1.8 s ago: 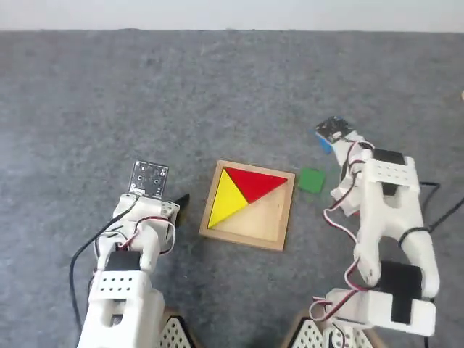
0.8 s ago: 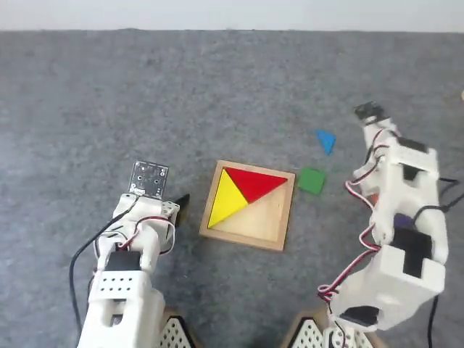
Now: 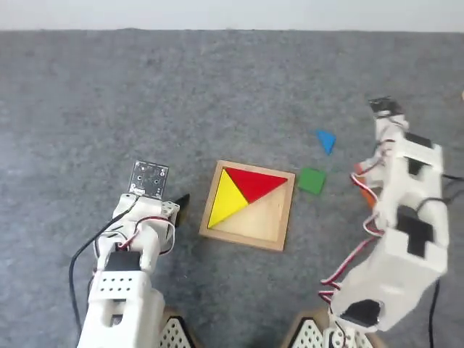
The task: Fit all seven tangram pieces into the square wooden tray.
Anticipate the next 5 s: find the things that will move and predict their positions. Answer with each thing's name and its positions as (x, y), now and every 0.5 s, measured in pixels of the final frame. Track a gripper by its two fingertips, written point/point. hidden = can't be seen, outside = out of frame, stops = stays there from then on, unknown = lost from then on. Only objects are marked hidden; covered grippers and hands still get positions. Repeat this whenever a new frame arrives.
orange parallelogram piece: (367, 187) (344, 201) (344, 201) (347, 202) (343, 211) (340, 216) (340, 215) (345, 212) (350, 209) (352, 211) (358, 213)
right gripper: (368, 187)/(384, 182) (349, 190)/(360, 184) (350, 196)/(359, 191) (352, 179)/(361, 174) (352, 197)/(362, 192) (345, 218)/(354, 212) (337, 227)/(346, 221) (345, 211)/(354, 204) (350, 199)/(359, 193) (345, 209)/(353, 203) (352, 208)/(361, 203)

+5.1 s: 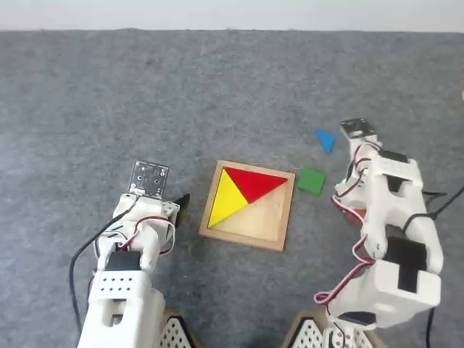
orange parallelogram piece: (360, 213) (386, 191) (373, 193) hidden hidden hidden hidden hidden hidden (362, 176) (361, 176)
right gripper: (354, 207)/(363, 202) (383, 180)/(392, 181) (368, 176)/(378, 176) (349, 184)/(358, 182) (330, 192)/(338, 188) (324, 197)/(333, 191) (328, 199)/(337, 193) (332, 201)/(341, 195) (344, 186)/(353, 181) (349, 167)/(357, 162) (353, 158)/(361, 156)

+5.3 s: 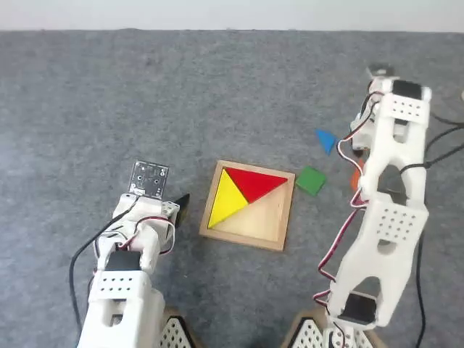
orange parallelogram piece: (360, 176) (362, 180) (363, 186) (363, 186) (365, 185) (361, 185) (357, 184) (356, 184) (356, 184) (356, 184) (363, 179)
right gripper: (358, 154)/(367, 154) (365, 161)/(374, 160) (350, 177)/(359, 175) (344, 182)/(353, 178) (359, 178)/(369, 175) (362, 176)/(372, 174) (366, 174)/(375, 172) (363, 185)/(374, 179) (353, 198)/(368, 186) (355, 204)/(371, 187) (361, 195)/(378, 179)

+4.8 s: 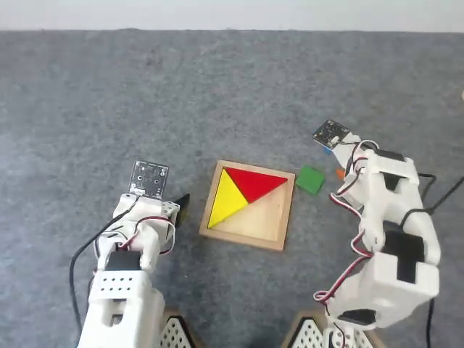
orange parallelogram piece: (356, 184) (375, 172) (373, 178) (355, 196) hidden hidden (357, 183) (369, 185) (377, 186) stops
right gripper: (355, 202)/(373, 183) (371, 185)/(387, 172) (374, 179)/(391, 168) (359, 191)/(378, 176) (349, 202)/(368, 184) (350, 197)/(368, 179) (355, 194)/(372, 176) (365, 190)/(383, 175) (372, 186)/(390, 174) (369, 187)/(386, 173) (363, 189)/(380, 173)

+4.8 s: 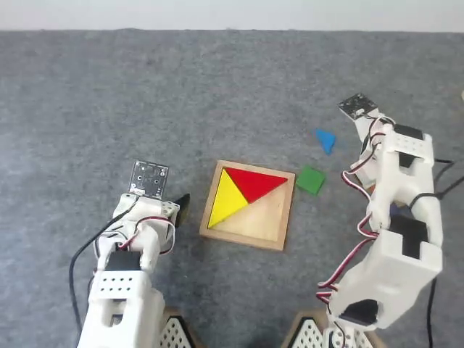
orange parallelogram piece: (374, 184) hidden (354, 194) (317, 201) (279, 205) (266, 207) (271, 210) (274, 209) (275, 201) (274, 195) (272, 194)
right gripper: (365, 189)/(383, 172) (358, 189)/(375, 174) (350, 188)/(368, 181) (307, 196)/(327, 194) (270, 197)/(290, 202) (258, 199)/(278, 207) (260, 204)/(281, 210) (264, 204)/(284, 207) (266, 197)/(287, 200) (265, 187)/(287, 190) (265, 188)/(283, 190)

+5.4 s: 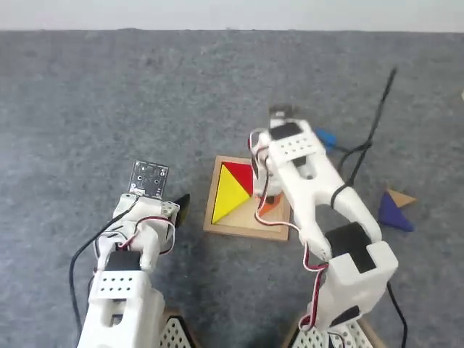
right gripper: (268, 201)/(275, 201) (269, 200)/(276, 200) (280, 191)/(286, 192) (312, 155)/(319, 157) (341, 172)/(351, 167) (370, 188)/(384, 178) (399, 204)/(416, 189) (401, 204)/(417, 188) (402, 204)/(419, 187) (404, 202)/(420, 185) (407, 200)/(422, 184)

